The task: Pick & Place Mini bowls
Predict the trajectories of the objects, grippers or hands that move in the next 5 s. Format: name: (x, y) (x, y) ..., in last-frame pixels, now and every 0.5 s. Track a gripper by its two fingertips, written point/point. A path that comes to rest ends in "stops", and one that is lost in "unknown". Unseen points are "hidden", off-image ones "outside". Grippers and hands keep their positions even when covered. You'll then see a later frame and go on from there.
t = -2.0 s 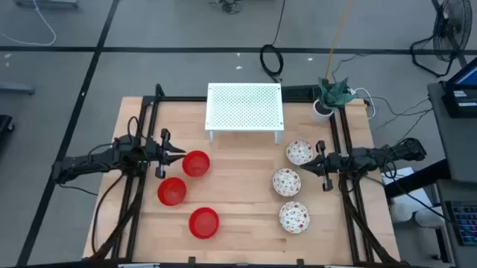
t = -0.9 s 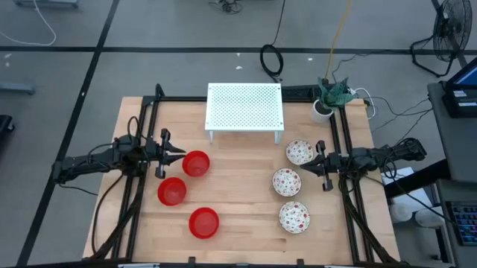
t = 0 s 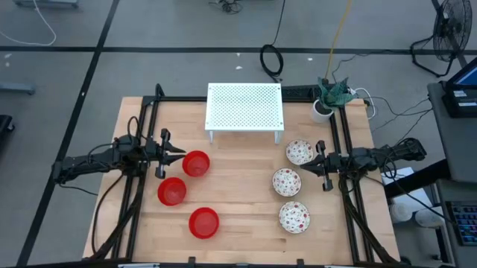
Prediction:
robot's right gripper: (301, 166)/(301, 166) (301, 166)/(301, 166) (301, 166)/(301, 166) (301, 166)/(301, 166) (301, 166)/(301, 166) (301, 166)/(301, 166) (301, 166)/(301, 166) (301, 166)/(301, 166) (310, 161)/(310, 161) (305, 137)/(305, 136) (294, 122)/(294, 122)

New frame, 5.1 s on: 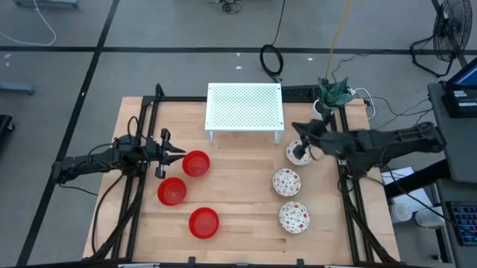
robot's right gripper: (292, 122)/(293, 122) (310, 136)/(311, 135) (309, 147)/(316, 143) (307, 151)/(313, 147) (307, 151)/(312, 148) (304, 150)/(309, 148) (303, 151)/(308, 148) (304, 150)/(309, 148) (305, 150)/(310, 147) stops

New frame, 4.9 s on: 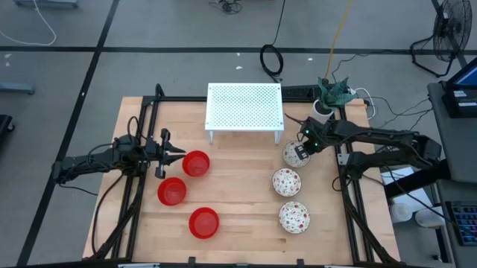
white floral-patterned mini bowl: (297, 154) (301, 151) (298, 150) (290, 147) (279, 138) (265, 116) (249, 85) (258, 94) (266, 104) (269, 108) (268, 109)
robot's right gripper: (308, 149)/(309, 149) (309, 145)/(309, 145) (305, 144)/(305, 144) (295, 140)/(295, 140) (284, 128)/(284, 128) (269, 108)/(269, 108) (258, 77)/(258, 77) (270, 93)/(270, 93) (277, 101)/(277, 101) stops

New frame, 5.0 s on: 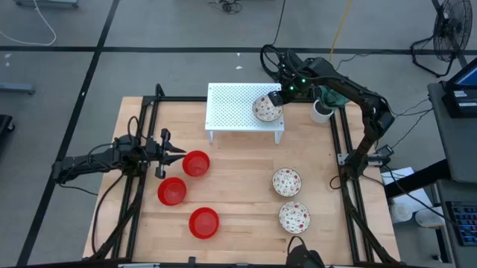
robot's right gripper: (276, 104)/(277, 104) (273, 101)/(277, 100) (285, 93)/(288, 92) (289, 112)/(292, 108) (287, 140)/(290, 136) (288, 156)/(291, 150) (292, 159)/(295, 153) (299, 163)/(302, 156) (299, 169)/(302, 162) (297, 171)/(300, 164) (294, 172)/(298, 166)

